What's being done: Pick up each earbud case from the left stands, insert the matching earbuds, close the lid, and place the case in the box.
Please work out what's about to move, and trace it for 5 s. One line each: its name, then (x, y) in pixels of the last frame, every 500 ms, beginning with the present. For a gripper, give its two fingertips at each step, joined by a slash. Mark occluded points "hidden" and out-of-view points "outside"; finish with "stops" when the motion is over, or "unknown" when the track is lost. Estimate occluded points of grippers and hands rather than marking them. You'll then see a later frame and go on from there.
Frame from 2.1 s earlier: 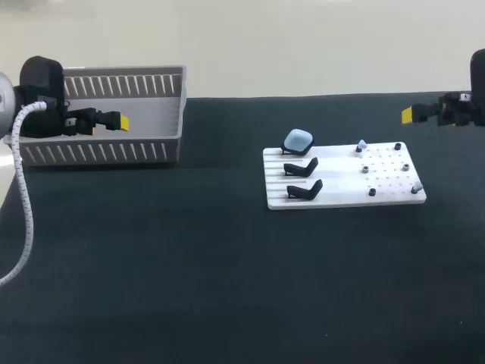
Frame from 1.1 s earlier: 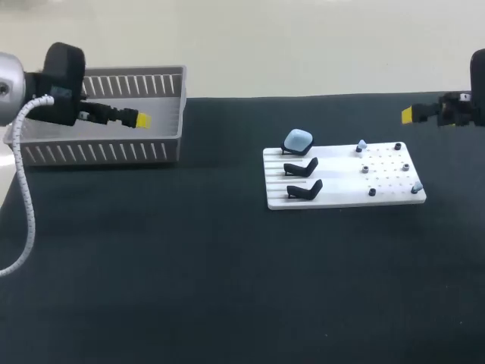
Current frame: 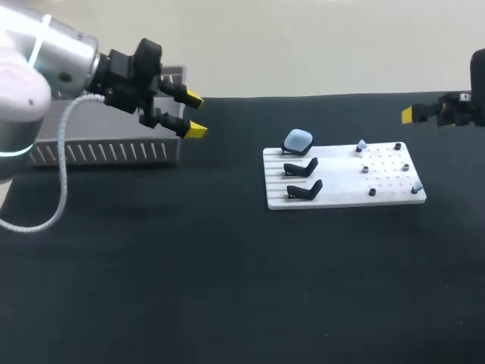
robot's left gripper: (199, 106)/(203, 133) (204, 105)/(205, 130) (225, 106)/(224, 135) (248, 115)/(244, 143) (260, 125)/(257, 151) (273, 132)/(271, 152) (278, 135)/(277, 152) (283, 138)/(283, 149) (284, 137)/(284, 149) (288, 139)/(287, 150) (291, 139)/(291, 150)

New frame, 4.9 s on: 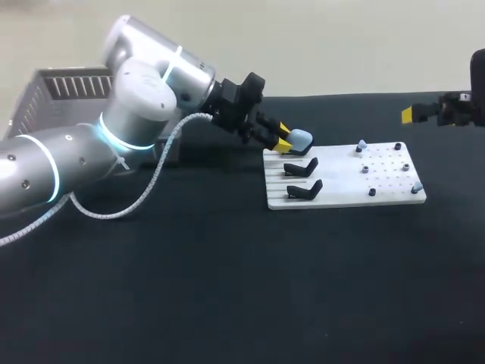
light blue earbud case: (298, 140) (298, 140) (299, 140) (302, 110) (303, 115) (297, 126) stops
robot's left gripper: (290, 139)/(290, 150) (293, 139)/(293, 150) (294, 139)/(293, 147) (298, 108)/(296, 117) (300, 112)/(297, 121) (295, 124)/(291, 134) (292, 125)/(290, 137) stops
robot's right gripper: (405, 119)/(438, 122) (405, 119)/(438, 122) (405, 119)/(438, 122) (405, 119)/(438, 122) (405, 119)/(438, 122) (405, 119)/(438, 122) (405, 119)/(438, 122) (396, 127)/(428, 124) (362, 133)/(394, 124) (316, 137)/(354, 126) (307, 136)/(347, 126)

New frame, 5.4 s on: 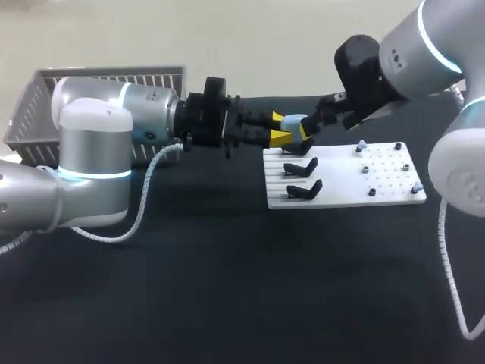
light blue earbud: (418, 187) (418, 187) (418, 187) (418, 187) (418, 187) (418, 187) (418, 187) (418, 187) (418, 187) (418, 187) (411, 174)
robot's right gripper: (306, 135)/(346, 126) (302, 132)/(341, 123) (303, 120)/(344, 111) (347, 140)/(394, 126) (387, 182)/(430, 168) (399, 192)/(431, 180) (407, 193)/(428, 185) (410, 192)/(431, 185) (410, 193)/(428, 187) (415, 192)/(423, 189) (406, 180)/(415, 178)

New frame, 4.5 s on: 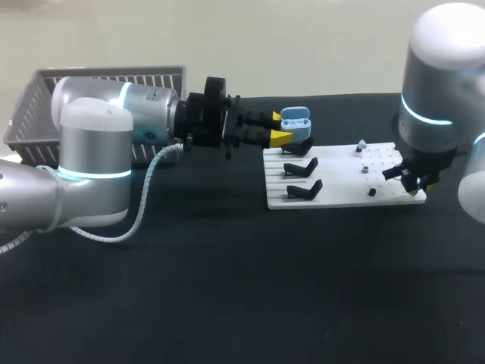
light blue earbud: (418, 187) (411, 174) (394, 157) (380, 142) (365, 131) (348, 121) (333, 111) (321, 106) (321, 108) (306, 108) (302, 112)
robot's right gripper: (415, 192)/(423, 189) (406, 180)/(415, 178) (386, 157)/(396, 156) (376, 150)/(386, 149) (354, 125)/(365, 126) (333, 118)/(344, 118) (329, 113)/(339, 115) (317, 107)/(326, 111) (316, 110)/(325, 114) (305, 109)/(313, 114) (302, 112)/(310, 117)

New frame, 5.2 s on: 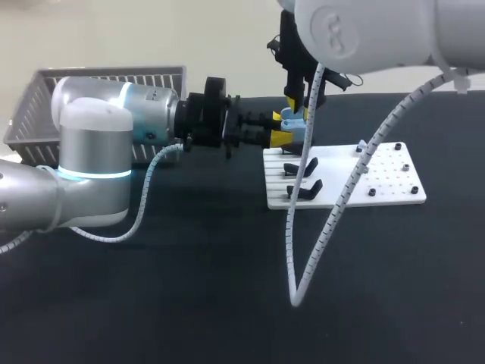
robot's right gripper: (299, 113)/(307, 118) (298, 115)/(305, 120) (299, 116)/(306, 121) (298, 118)/(307, 123) (289, 104)/(330, 125) (337, 107)/(387, 125) (354, 115)/(401, 131) (347, 131)/(388, 144) (357, 143)/(381, 152) (356, 145)/(374, 151) (355, 144)/(370, 149)

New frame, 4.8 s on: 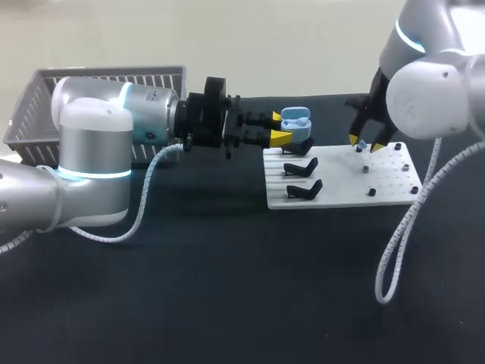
light blue earbud: (362, 145) (362, 145) (362, 140) (363, 132) (361, 117) (343, 106) (315, 107) (300, 109) (293, 112) (290, 114) (290, 115)
robot's right gripper: (356, 145)/(372, 150) (356, 145)/(369, 149) (359, 148)/(369, 152) (358, 141)/(365, 144) (360, 120)/(368, 123) (337, 103)/(347, 105) (311, 111)/(322, 111) (293, 116)/(303, 115) (288, 115)/(298, 113) (286, 119)/(296, 117) (287, 119)/(297, 117)

